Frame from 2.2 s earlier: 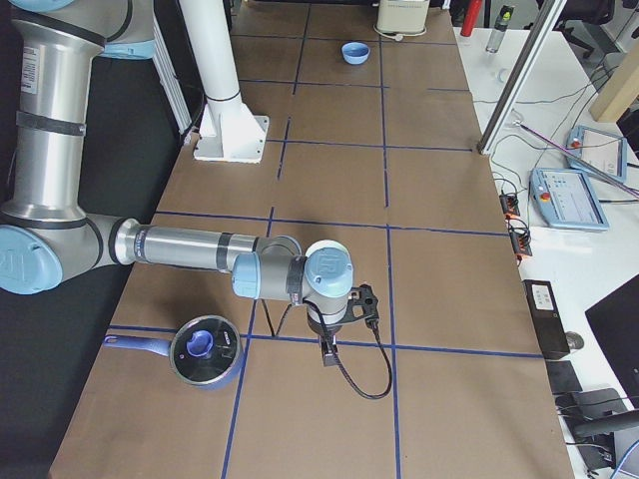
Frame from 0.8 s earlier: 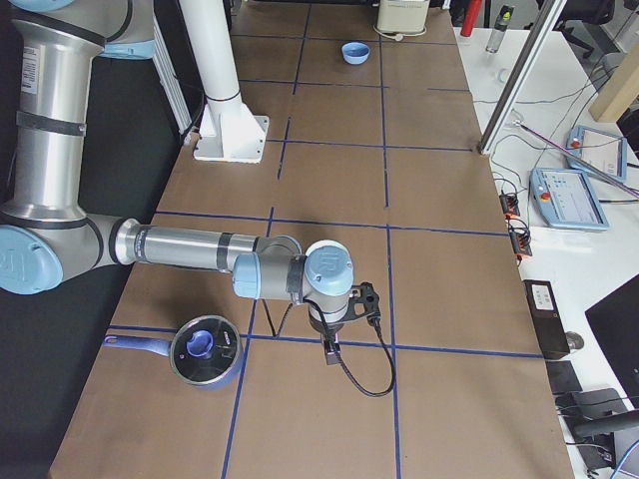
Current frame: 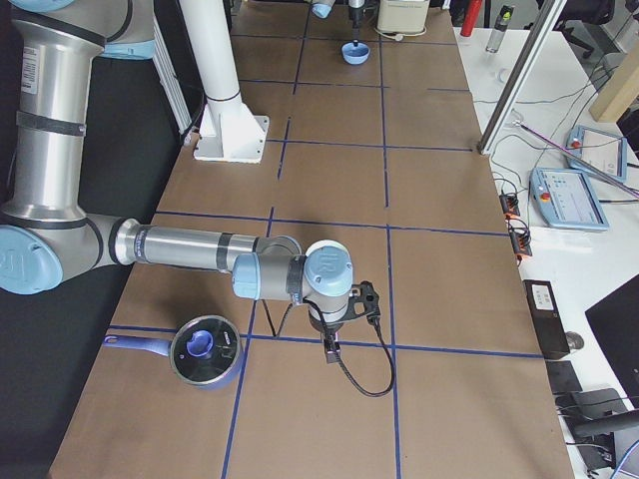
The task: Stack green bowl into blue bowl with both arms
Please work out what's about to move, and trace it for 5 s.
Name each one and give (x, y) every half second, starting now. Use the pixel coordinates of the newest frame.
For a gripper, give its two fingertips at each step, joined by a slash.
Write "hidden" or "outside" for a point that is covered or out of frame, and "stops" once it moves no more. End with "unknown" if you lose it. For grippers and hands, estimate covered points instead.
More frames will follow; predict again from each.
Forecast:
blue bowl: (355, 53) (355, 53) (362, 59) (369, 66) (368, 81) (354, 107) (340, 133) stops
robot's left gripper: (354, 41)/(352, 49) (356, 49)/(356, 55) (358, 54)/(358, 54) (366, 60)/(366, 61) (364, 85)/(364, 86) (341, 119)/(341, 119) (335, 128)/(335, 129) (334, 127)/(335, 129) (347, 95)/(348, 104) (370, 37)/(364, 47) outside
robot's right gripper: (323, 318)/(330, 353) (323, 318)/(330, 354) (323, 318)/(330, 353) (323, 317)/(330, 352) (323, 316)/(330, 351) (322, 316)/(329, 351) (322, 317)/(328, 352) (323, 316)/(331, 351) (330, 311)/(340, 345) (342, 282)/(349, 314) (347, 245)/(352, 275)

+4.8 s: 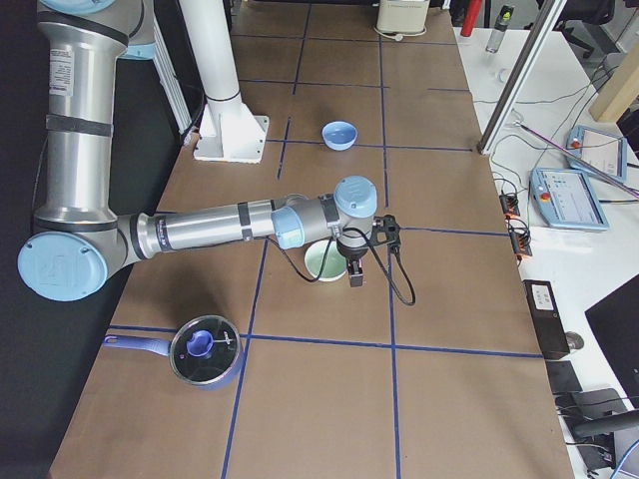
green bowl: (326, 260) (326, 260) (327, 260) (331, 253) (335, 247) (339, 238) (350, 153) (349, 124) (341, 125) stops
robot's left gripper: (370, 0)/(364, 9) outside stops
robot's right gripper: (348, 255)/(353, 285) (342, 240)/(344, 269) (333, 252)/(332, 279) (328, 266)/(327, 289) (328, 277)/(328, 281) (342, 245)/(342, 246) (355, 162)/(354, 163) (336, 130)/(336, 131) (331, 138)/(331, 139) (332, 143)/(332, 144) (333, 143)/(332, 144)

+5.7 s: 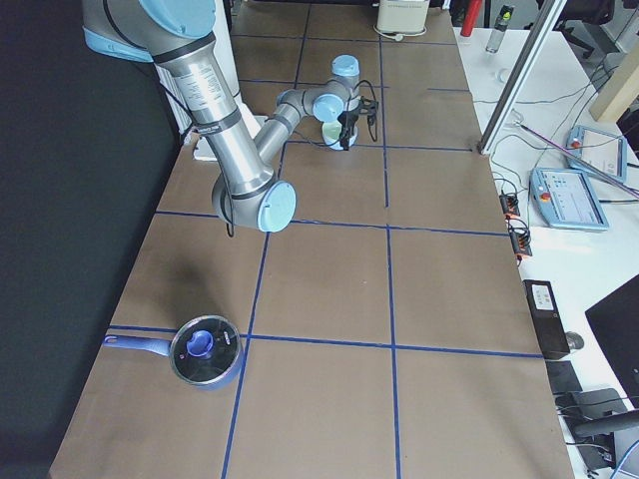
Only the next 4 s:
robot's right gripper: (352, 138)/(349, 153) (377, 185)/(380, 207) (358, 268)/(367, 297) (326, 304)/(330, 337) stops

